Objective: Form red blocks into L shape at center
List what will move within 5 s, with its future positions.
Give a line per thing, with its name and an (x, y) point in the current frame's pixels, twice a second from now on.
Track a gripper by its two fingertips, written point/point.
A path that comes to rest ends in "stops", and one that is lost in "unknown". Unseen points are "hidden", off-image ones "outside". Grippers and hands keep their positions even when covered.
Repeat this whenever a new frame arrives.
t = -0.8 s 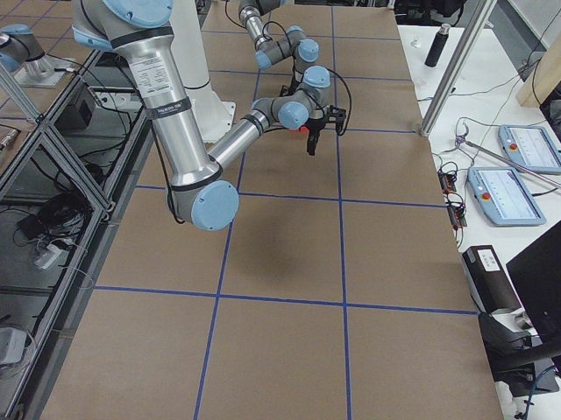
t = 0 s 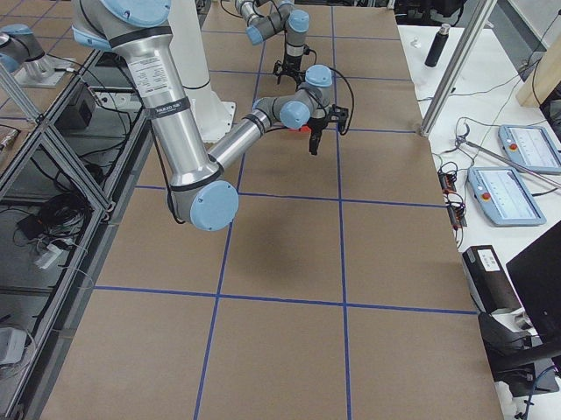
robot's left gripper: (280, 82)/(296, 89) (296, 52)/(308, 60) (312, 18)/(317, 27) outside/(325, 3) outside stops
robot's right gripper: (319, 136)/(315, 153) (332, 143)/(328, 162) (337, 177)/(335, 200) (332, 224)/(333, 252) (327, 252)/(330, 282) (322, 260)/(324, 291) (324, 256)/(327, 287) (324, 252)/(328, 283) (324, 251)/(329, 281) (318, 246)/(323, 277) (314, 245)/(319, 275)

